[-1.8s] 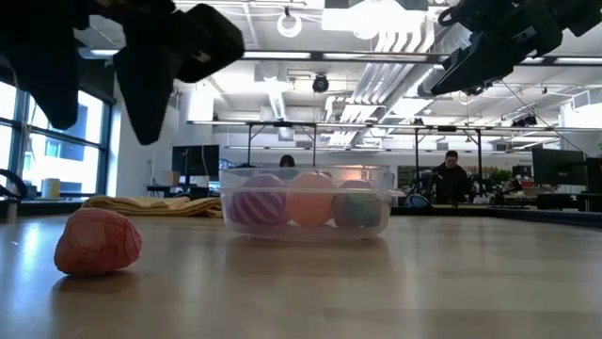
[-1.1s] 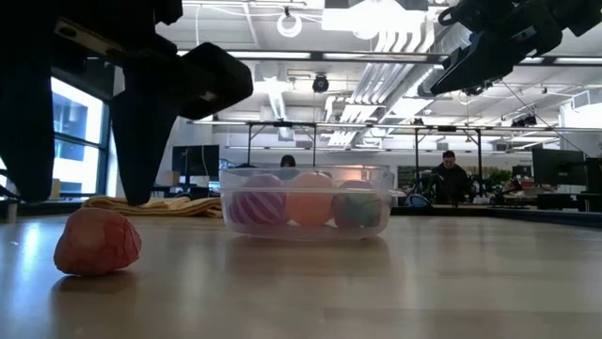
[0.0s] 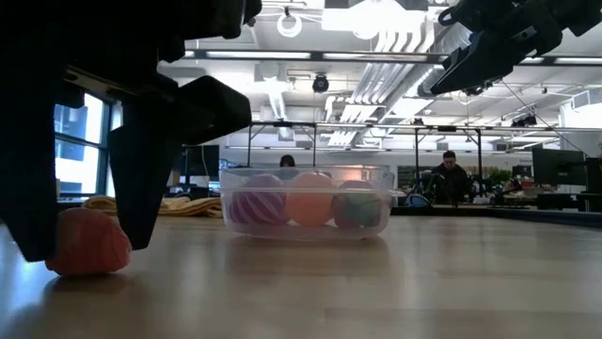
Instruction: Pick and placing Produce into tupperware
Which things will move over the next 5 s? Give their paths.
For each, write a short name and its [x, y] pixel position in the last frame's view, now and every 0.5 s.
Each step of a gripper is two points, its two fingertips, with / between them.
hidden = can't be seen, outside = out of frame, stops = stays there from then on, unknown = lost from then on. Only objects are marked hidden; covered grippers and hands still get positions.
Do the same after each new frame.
wrinkled pink toy produce: [87, 242] [87, 242] [86, 242] [81, 243] [82, 243] [82, 243] [202, 119] [274, 106] [282, 156] [281, 174] [281, 177]
robot's left gripper: [148, 210]/[70, 209] [140, 221]/[60, 221] [136, 222]/[52, 220] [122, 221]/[79, 220] [123, 221]/[82, 220] [123, 221]/[81, 220] [202, 125]/[179, 121] [285, 88]/[278, 86] [287, 145]/[279, 144] [284, 167]/[277, 166] [286, 167]/[278, 166]

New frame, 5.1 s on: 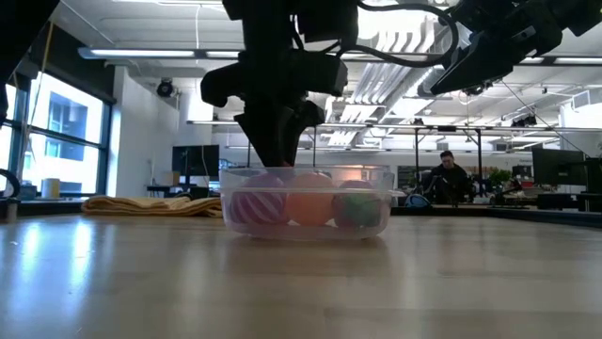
robot's left gripper: [286, 167]/[278, 166] [285, 176]/[278, 176] [289, 175]/[281, 175] [285, 176]/[271, 175] [286, 166]/[274, 165] [287, 142]/[276, 140] [234, 77]/[225, 71] [32, 17]/outside outside outside/[11, 51] outside

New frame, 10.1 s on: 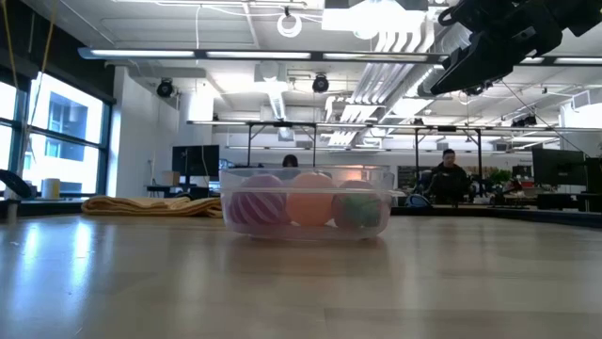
round red toy fruit: hidden hidden hidden [150, 22] [262, 113] [267, 131] [271, 149] [276, 167] [276, 183] [277, 193] [278, 194]
robot's left gripper: outside outside outside [123, 26]/[166, 23] [242, 110]/[274, 105] [261, 150]/[294, 147] [263, 166]/[296, 165] [264, 166]/[296, 165] [259, 166]/[304, 164] [239, 92]/[278, 89] [265, 62]/[253, 60]

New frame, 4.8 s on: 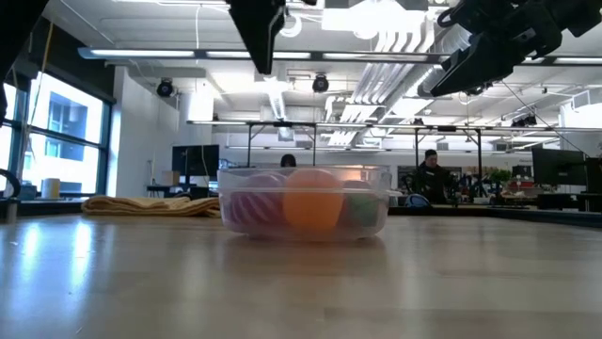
robot's left gripper: [262, 67]/[260, 64] [266, 65]/[254, 63] [283, 63]/[270, 62] [263, 4]/[248, 12] outside outside outside outside outside outside outside
robot's right gripper: [438, 91]/[432, 94] [438, 91]/[432, 94] [438, 91]/[432, 94] [433, 84]/[429, 90] [417, 45]/[415, 55] outside outside outside outside outside outside

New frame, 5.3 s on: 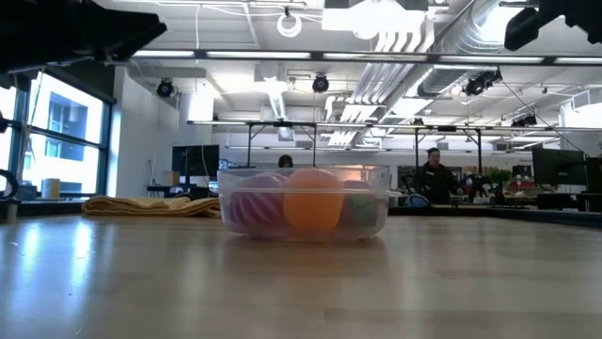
robot's left gripper: [163, 14]/[156, 6] [173, 40]/[168, 37] [175, 68]/[172, 70] [172, 101]/[165, 107] stops
robot's right gripper: outside [501, 5]/[501, 5] [492, 30]/[492, 30] [477, 80]/[477, 80] stops

